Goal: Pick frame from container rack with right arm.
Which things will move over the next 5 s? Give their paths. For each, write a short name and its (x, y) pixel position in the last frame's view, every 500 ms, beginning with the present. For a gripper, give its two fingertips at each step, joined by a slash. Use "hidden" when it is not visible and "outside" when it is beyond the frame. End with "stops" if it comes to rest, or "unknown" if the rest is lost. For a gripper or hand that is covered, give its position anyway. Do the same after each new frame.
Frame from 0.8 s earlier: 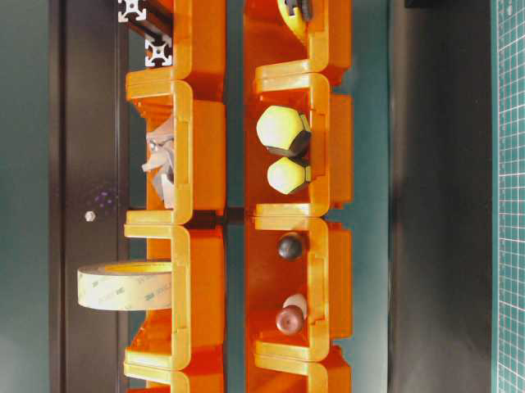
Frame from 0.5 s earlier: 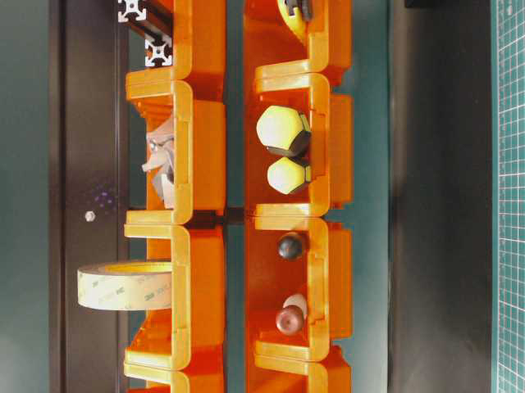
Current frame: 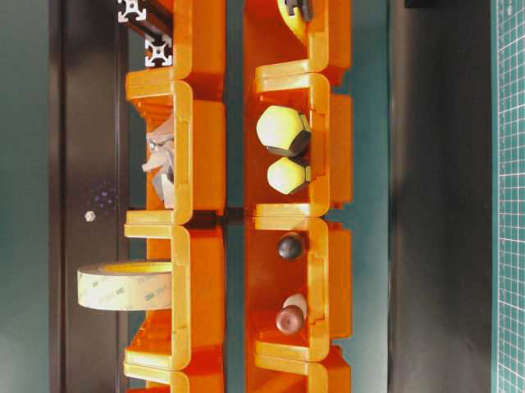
black aluminium extrusion frame: (160, 31) (160, 31) (160, 31) (160, 31) (160, 31) (160, 31) (149, 26) (92, 19) (93, 27) (254, 50) (417, 83)
black robot gripper: outside outside outside outside outside (145, 36)/(174, 27) (141, 35)/(160, 25) (127, 29)/(147, 18) outside outside (430, 78)/(491, 28)

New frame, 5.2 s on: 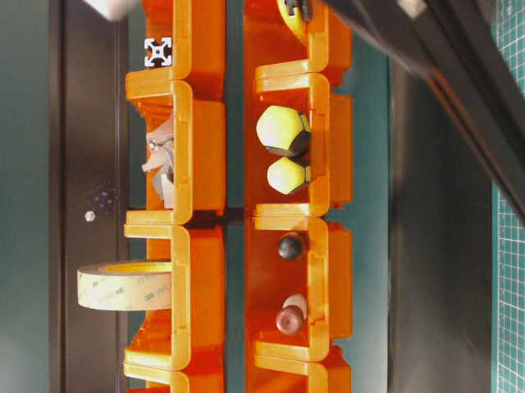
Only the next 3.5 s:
black aluminium extrusion frame: (479, 98) (484, 233) (510, 210) hidden hidden hidden hidden hidden
black robot gripper: (430, 78)/(491, 28) (431, 210)/(481, 177) (485, 216)/(518, 184) (507, 211)/(523, 174) (522, 204)/(523, 162) outside (501, 84)/(505, 68) (433, 48)/(438, 34)

